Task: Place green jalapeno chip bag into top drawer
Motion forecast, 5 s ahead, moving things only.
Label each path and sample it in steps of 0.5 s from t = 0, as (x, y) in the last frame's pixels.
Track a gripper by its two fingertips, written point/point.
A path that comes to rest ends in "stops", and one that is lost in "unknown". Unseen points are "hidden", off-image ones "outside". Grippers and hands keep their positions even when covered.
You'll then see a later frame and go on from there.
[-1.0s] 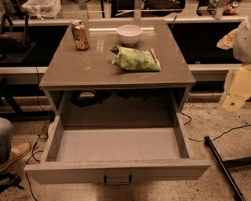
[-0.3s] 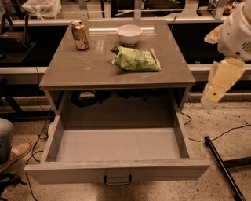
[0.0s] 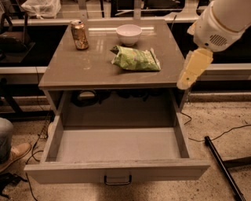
green jalapeno chip bag: (136, 59) (136, 59) (136, 59) (136, 59) (136, 59) (136, 59) (136, 58) (137, 56) (145, 54) (151, 54) (155, 61)
robot gripper: (182, 87)/(180, 80) (153, 76)/(154, 68) (139, 73)/(139, 62) (131, 71)/(132, 59) (127, 70)/(129, 58) (123, 70)/(126, 57) (122, 66)/(125, 58) (127, 58)/(129, 54) (138, 50)/(139, 47) (144, 50)/(145, 46) (148, 56)/(149, 53)

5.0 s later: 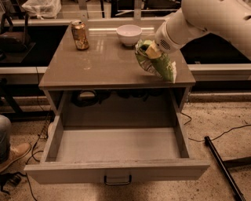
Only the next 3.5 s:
green jalapeno chip bag: (155, 61) (160, 75) (162, 84) (156, 102) (150, 119) (144, 131) (135, 132) (130, 132)
robot gripper: (148, 56)/(149, 53) (152, 69)/(153, 66) (154, 78)/(155, 75) (148, 95)/(148, 92) (141, 113)/(142, 109) (135, 126)/(135, 121) (127, 130)/(128, 122) (122, 133)/(123, 122)

